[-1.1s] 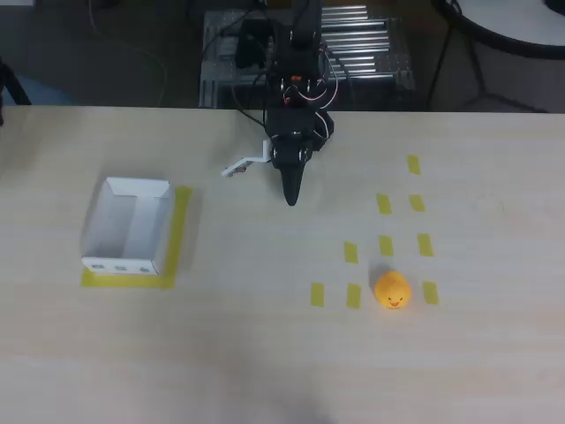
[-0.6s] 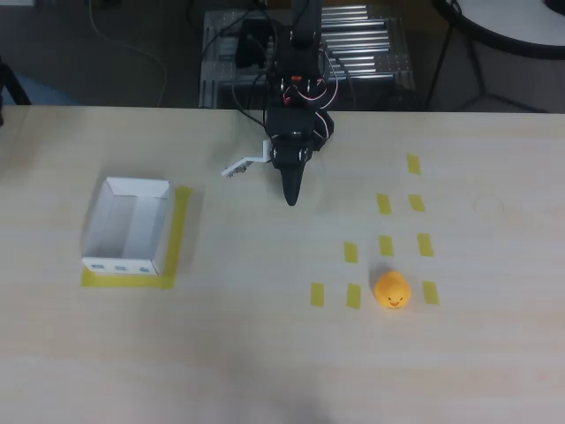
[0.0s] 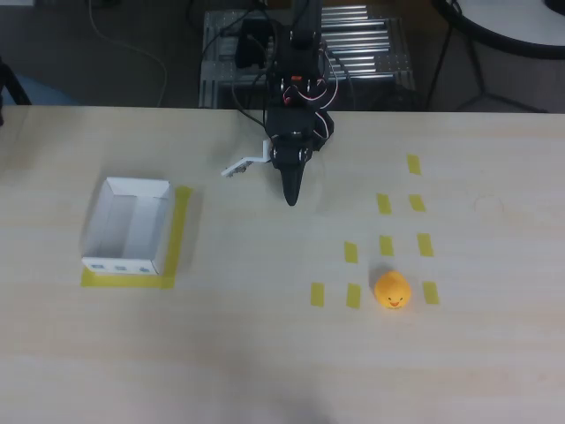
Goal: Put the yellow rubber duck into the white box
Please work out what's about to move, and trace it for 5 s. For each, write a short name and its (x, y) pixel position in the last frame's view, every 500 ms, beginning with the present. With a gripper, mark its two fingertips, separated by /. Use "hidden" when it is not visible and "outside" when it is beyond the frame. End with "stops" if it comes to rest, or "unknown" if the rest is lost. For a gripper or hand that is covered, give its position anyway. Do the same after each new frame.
gripper: (293, 206)/(293, 206) (293, 206)/(293, 206) (293, 206)/(293, 206) (293, 206)/(293, 206) (293, 206)/(293, 206) (294, 207)/(294, 207) (288, 197)/(288, 197) (318, 216)/(342, 234) (359, 243)/(405, 273) (366, 274)/(405, 301) (371, 279)/(407, 303)

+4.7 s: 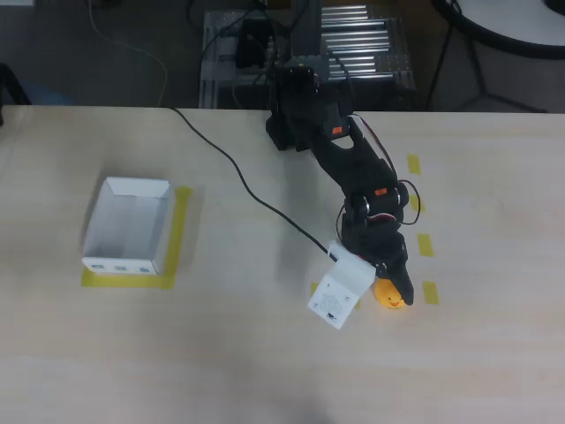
yellow rubber duck: (392, 290) (389, 288) (365, 273) (255, 204) (146, 134) (140, 168) (135, 201) (123, 228) (110, 246) stops
gripper: (366, 278)/(403, 304) (374, 280)/(408, 303) (380, 288)/(389, 294) (357, 270)/(362, 276) (137, 134)/(132, 130) (116, 182)/(109, 183) (130, 208)/(124, 210) (119, 209)/(104, 217) (133, 160)/(132, 160) (293, 185)/(293, 185) (295, 205)/(295, 205)

